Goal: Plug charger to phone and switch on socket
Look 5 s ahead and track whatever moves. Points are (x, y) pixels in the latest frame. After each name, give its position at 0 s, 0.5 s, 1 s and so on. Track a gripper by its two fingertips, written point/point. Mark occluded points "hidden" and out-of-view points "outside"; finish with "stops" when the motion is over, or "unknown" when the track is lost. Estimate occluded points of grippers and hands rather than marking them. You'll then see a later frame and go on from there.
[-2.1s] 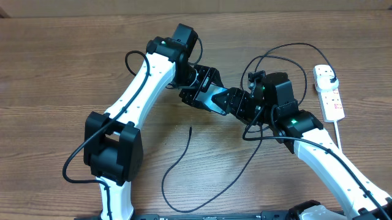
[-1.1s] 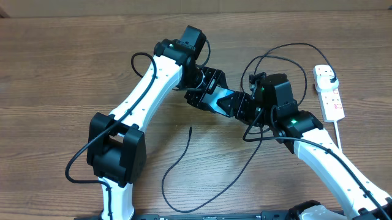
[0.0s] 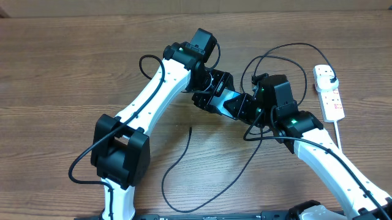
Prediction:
Galaxy smartphone with blue screen: (225, 103) (227, 102) (232, 100) (244, 88) (236, 69) (226, 64) (219, 64) stops
robot's left gripper: (222, 111)/(233, 91) (222, 111)/(233, 91) (218, 111)/(235, 84) (198, 92)/(213, 65) (194, 69)/(207, 38) (199, 71)/(211, 40) (202, 73)/(215, 42) (208, 74)/(222, 44) (207, 72)/(220, 46) (209, 68)/(218, 50) (209, 66)/(216, 52)
robot's right gripper: (226, 105)/(229, 106) (228, 106)/(228, 106) (234, 102)/(234, 102) (249, 93)/(249, 93) (241, 73)/(241, 73) (232, 69)/(232, 69) (225, 69)/(225, 69) (222, 71)/(222, 71) stops

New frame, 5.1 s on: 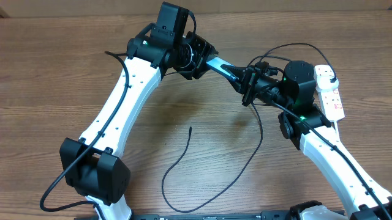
Galaxy smartphone with blue screen: (219, 66) (218, 66) (217, 65) (218, 64) (219, 65) (220, 68) (203, 66) (188, 63) (178, 61) (168, 59) (164, 58)
robot's left gripper: (208, 66)/(215, 52) (207, 66)/(215, 50) (210, 65)/(216, 53) (213, 60)/(215, 56) (214, 57)/(215, 55) (214, 60)/(214, 59) (192, 57)/(192, 56) (187, 52)/(187, 52) (181, 49)/(181, 49) (172, 47)/(172, 46) (165, 45)/(165, 44)
robot's right gripper: (222, 70)/(222, 70) (220, 70)/(220, 70) (221, 69)/(221, 69) (220, 69)/(220, 69) (222, 68)/(221, 68) (221, 58)/(214, 81) (224, 55)/(218, 85) (231, 56)/(229, 81) (228, 66)/(232, 86) (235, 60)/(246, 82) (214, 79)/(236, 95)

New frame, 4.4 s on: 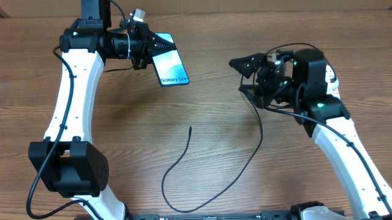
Galaxy smartphone with blue screen: (168, 59) (164, 58) (160, 57) (160, 56) (158, 54) (154, 51) (149, 48) (145, 47) stops
robot's left gripper: (173, 47)/(174, 47) (165, 45)/(165, 44) (165, 45)/(165, 44) (165, 43)/(165, 43) (163, 41)/(163, 41) (156, 38)/(156, 38) (152, 34)/(153, 34) (147, 33)/(147, 33) stops
robot's right gripper: (232, 64)/(242, 86) (220, 72)/(240, 90) (204, 110)/(231, 121) (201, 113)/(229, 122) (186, 131)/(214, 135) (186, 136)/(214, 140) (184, 134)/(212, 138) (184, 135)/(208, 138) (186, 135)/(205, 138) (190, 135)/(207, 137) (193, 135)/(205, 137)

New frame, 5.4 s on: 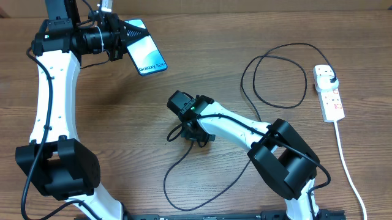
Galaxy smartphone with blue screen: (145, 47) (145, 47) (145, 48) (145, 44) (141, 23) (139, 8) (145, 11) (147, 16) (151, 18) stops
black charger cable: (247, 125) (247, 125) (249, 123) (248, 116) (243, 109) (241, 104) (239, 103) stops
robot's left gripper: (147, 33)/(147, 33) (147, 33)/(147, 33) (148, 34)/(148, 33) (148, 29)/(148, 29) (144, 0)/(144, 0) outside outside outside outside stops
robot's right gripper: (196, 135)/(202, 136) (197, 135)/(197, 135) (204, 134)/(204, 134) (193, 113)/(193, 113) (170, 87)/(170, 87) (166, 72)/(166, 72) (165, 63)/(165, 63) (166, 64)/(166, 64) (165, 61)/(165, 61) stops

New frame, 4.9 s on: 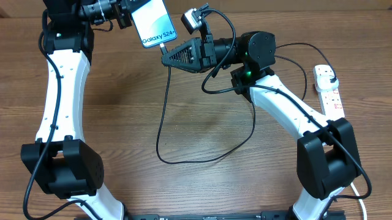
Galaxy smartphone with blue screen: (152, 18) (152, 18) (151, 17) (154, 20) (155, 22) (156, 23) (160, 31) (150, 28) (165, 39) (181, 77) (199, 92)
black charger cable: (238, 101) (238, 101) (238, 101) (237, 100) (237, 101) (237, 101) (236, 102) (235, 101) (240, 107) (243, 114) (245, 115)
robot's left gripper: outside outside outside outside outside outside (170, 4)/(170, 4) (157, 1)/(157, 1) (172, 19)/(172, 18) (183, 67)/(183, 67) (204, 83)/(205, 83)
robot's right gripper: (164, 59)/(164, 59) (164, 58)/(164, 58) (164, 57)/(164, 57) (164, 58)/(164, 58) (164, 61)/(164, 61) (164, 62)/(164, 62) (165, 49)/(162, 55) (202, 29)/(202, 40) (215, 70)/(223, 79) (238, 85)/(250, 92) (249, 89)/(262, 96)

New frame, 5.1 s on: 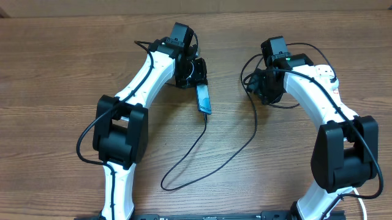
Galaxy smartphone with blue screen: (202, 94) (204, 101) (204, 105) (205, 105) (206, 105) (207, 104) (209, 104) (213, 103) stops
robot's left gripper: (205, 82)/(206, 82) (208, 89)/(208, 89) (208, 94)/(208, 94) (208, 95)/(209, 94) (206, 95)/(211, 94) (205, 95)/(212, 93) (204, 95)/(213, 93) (203, 96)/(213, 93) (190, 96)/(216, 93) (171, 55)/(204, 56) (166, 47)/(201, 48)

